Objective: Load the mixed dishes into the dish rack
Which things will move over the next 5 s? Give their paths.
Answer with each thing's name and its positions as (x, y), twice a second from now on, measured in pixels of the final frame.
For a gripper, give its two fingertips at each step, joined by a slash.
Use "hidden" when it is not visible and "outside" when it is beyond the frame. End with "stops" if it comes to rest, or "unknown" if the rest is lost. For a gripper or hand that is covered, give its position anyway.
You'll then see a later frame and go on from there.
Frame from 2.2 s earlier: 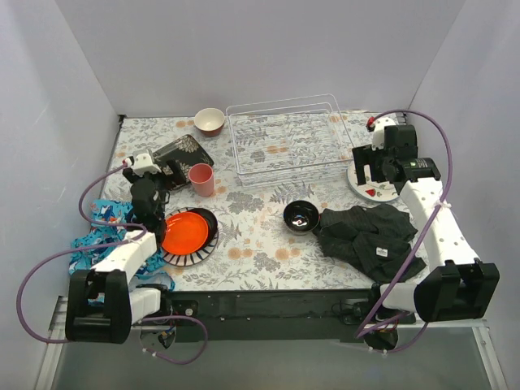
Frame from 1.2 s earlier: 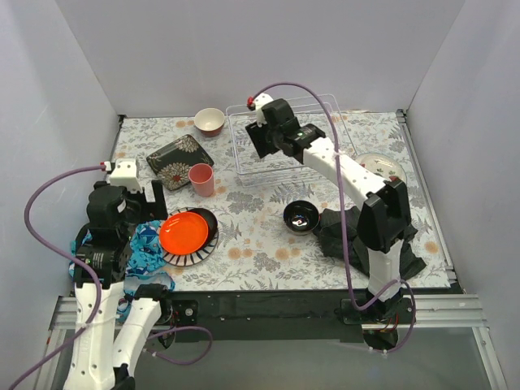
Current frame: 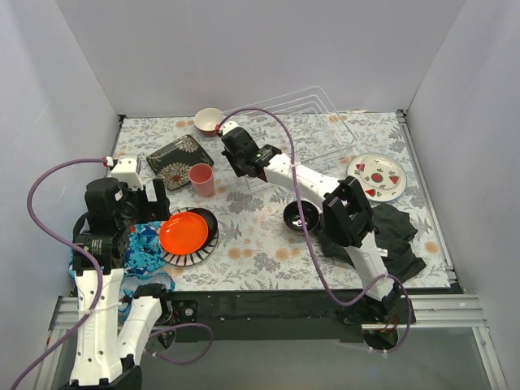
white wire dish rack: (288, 140) (280, 141) (277, 147) (280, 154) (283, 157) stops
pink cup: (201, 180) (201, 180) (201, 180) (201, 180) (201, 180) (201, 180) (201, 180) (202, 180) (199, 174) (210, 149) (242, 132)
tan bowl with black interior: (301, 217) (302, 219) (306, 225) (308, 229) stops
robot's left gripper: (134, 201)/(168, 199) (135, 199)/(170, 199) (141, 193)/(175, 196) (149, 190)/(181, 192) (157, 187)/(186, 189) (167, 180)/(193, 183) (169, 151)/(196, 158) (197, 180)/(213, 187) (206, 185)/(216, 191) (205, 175)/(206, 176) (232, 142)/(233, 143)
robot's right gripper: (240, 166)/(240, 166) (260, 185)/(260, 185) (278, 202)/(278, 202) (296, 198)/(296, 198) (312, 196)/(312, 196) (321, 198)/(321, 195) (316, 182)/(322, 161) (307, 169)/(320, 156) (305, 160)/(317, 150) (288, 142)/(305, 137) (282, 123)/(288, 135)

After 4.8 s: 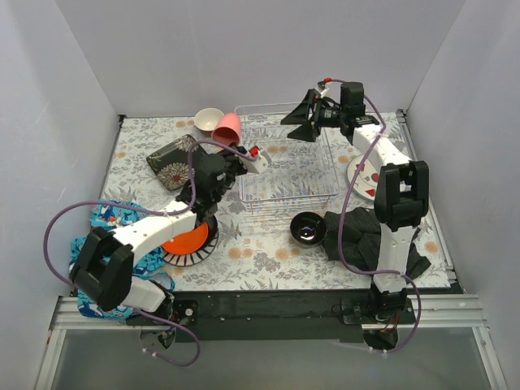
pink cup: (227, 130) (259, 134) (258, 133) (265, 137) (270, 139) (283, 113) (291, 100) (290, 112) (284, 115) stops
robot's left gripper: (235, 143)/(236, 145) (263, 148)/(263, 150) (264, 147)/(264, 148) (269, 150)/(269, 152) (266, 143)/(275, 162) (243, 145)/(260, 173) (226, 153)/(246, 178) (221, 157)/(242, 181) (220, 159)/(242, 183) (221, 163)/(243, 187) (221, 164)/(243, 187)
robot's right gripper: (281, 122)/(287, 135) (276, 118)/(280, 134) (267, 121)/(272, 138) (261, 122)/(266, 138) (260, 125)/(265, 137) (274, 101)/(283, 104) (285, 87)/(301, 85) (283, 103)/(300, 97) (274, 107)/(291, 100) (269, 107)/(286, 101) (270, 109)/(287, 104)

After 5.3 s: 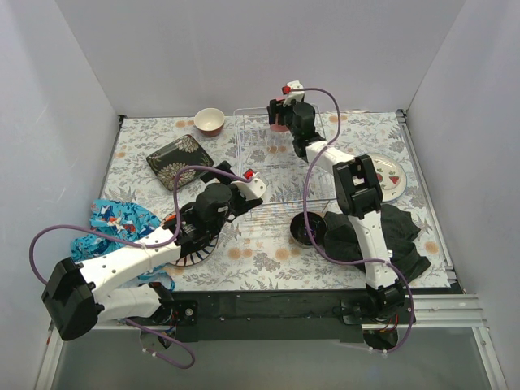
pink cup: (279, 115) (276, 117) (274, 119) (275, 126) stops
tan bowl with black interior: (308, 229) (308, 229) (308, 229) (308, 229) (308, 229) (308, 229) (308, 229) (308, 229) (308, 229) (308, 229) (297, 229)
robot's left gripper: (221, 166)/(243, 189) (221, 171)/(243, 194) (221, 172)/(244, 195) (222, 171)/(244, 194) (189, 130)/(219, 143) (185, 122)/(214, 132) (187, 138)/(213, 147) (183, 164)/(209, 168) (184, 156)/(209, 158) (189, 163)/(216, 168) (182, 162)/(209, 167)
robot's right gripper: (269, 107)/(286, 102) (261, 99)/(279, 93) (264, 109)/(281, 103) (265, 119)/(286, 111) (267, 113)/(289, 103) (286, 120)/(310, 108) (309, 153)/(330, 141) (327, 194)/(338, 175) (304, 248)/(301, 230) (307, 256)/(304, 242) (305, 244)/(305, 244)

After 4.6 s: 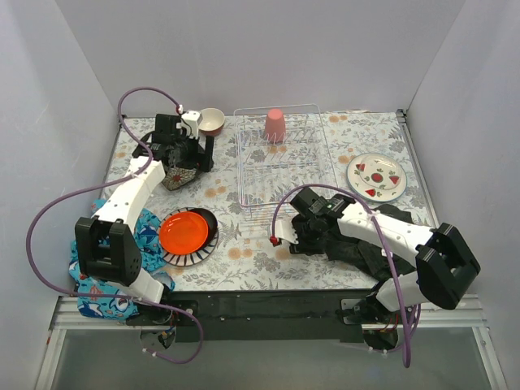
tan bowl with black interior: (308, 229) (296, 228) (267, 191) (266, 165) (273, 169) (272, 180) (281, 181) (294, 184) (301, 187) stops
robot's left gripper: (186, 160)/(213, 165) (181, 161)/(209, 166) (181, 167)/(208, 169) (165, 168)/(194, 168) (158, 162)/(187, 164) (159, 163)/(188, 166) (163, 162)/(192, 165) (182, 135)/(206, 142) (195, 129)/(215, 138) (211, 124)/(222, 133) (213, 128)/(219, 134)
robot's right gripper: (307, 255)/(305, 245) (302, 246)/(302, 246) (271, 204)/(271, 204) (263, 164)/(263, 164) (273, 163)/(273, 163) (272, 172)/(272, 172) (280, 174)/(282, 176) (301, 167)/(306, 168) (307, 173)/(313, 172) (308, 178)/(315, 177) (309, 179)/(316, 178)

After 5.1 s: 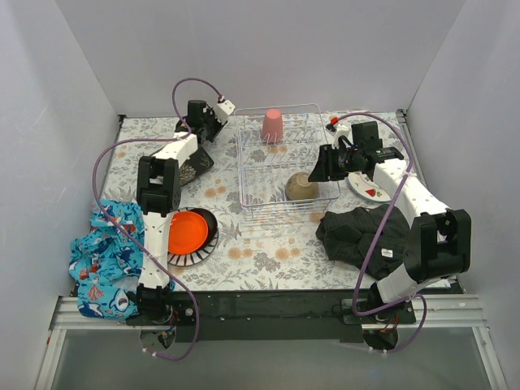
red bowl with cream interior: hidden (204, 116) (216, 117) (251, 214) (255, 245) (258, 246) (258, 246) (257, 246) (255, 246) (210, 205) (253, 172)
robot's left gripper: (214, 128)/(217, 131) (214, 137)/(216, 138) (228, 137)/(229, 139) (255, 231)/(255, 234) (253, 266)/(253, 269) (265, 251)/(265, 265) (209, 130)/(235, 145) (166, 153)/(193, 152) (162, 154)/(191, 154) (136, 148)/(169, 141) (143, 146)/(176, 144)
robot's right gripper: (309, 179)/(316, 178) (309, 177)/(316, 176) (313, 173)/(321, 171) (320, 171)/(328, 168) (325, 179)/(332, 175) (322, 186)/(329, 181) (287, 237)/(286, 224) (273, 263)/(266, 253) (267, 260)/(267, 260) (216, 204)/(216, 204) (253, 169)/(253, 169)

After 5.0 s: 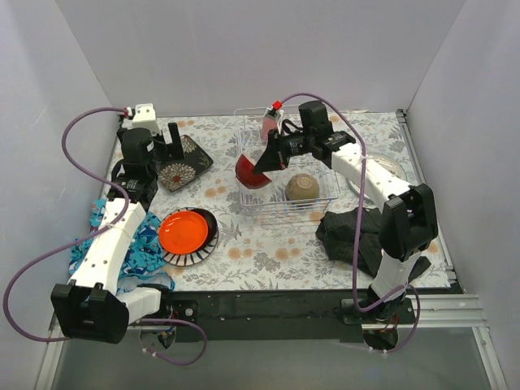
tan bowl with black interior: (301, 188) (301, 188) (302, 189) (302, 189) (303, 190) (310, 194) stops
red bowl with cream interior: (252, 172) (265, 162) (261, 171) (266, 176) (275, 175) (282, 178) stops
robot's left gripper: (143, 144)/(176, 140) (145, 151)/(176, 158) (147, 156)/(177, 165) (148, 156)/(177, 165) (153, 157)/(182, 165) (159, 154)/(188, 161) (158, 145)/(188, 151) (153, 155)/(181, 160) (141, 176)/(162, 165) (153, 184)/(165, 169) (163, 174)/(165, 171)
robot's right gripper: (251, 170)/(251, 170) (267, 155)/(267, 155) (265, 162)/(265, 162) (271, 167)/(271, 167) (285, 165)/(289, 167) (299, 158)/(303, 156) (300, 171)/(304, 168) (292, 163)/(300, 155) (296, 156)/(310, 148) (298, 159)/(313, 151) (293, 164)/(307, 155)

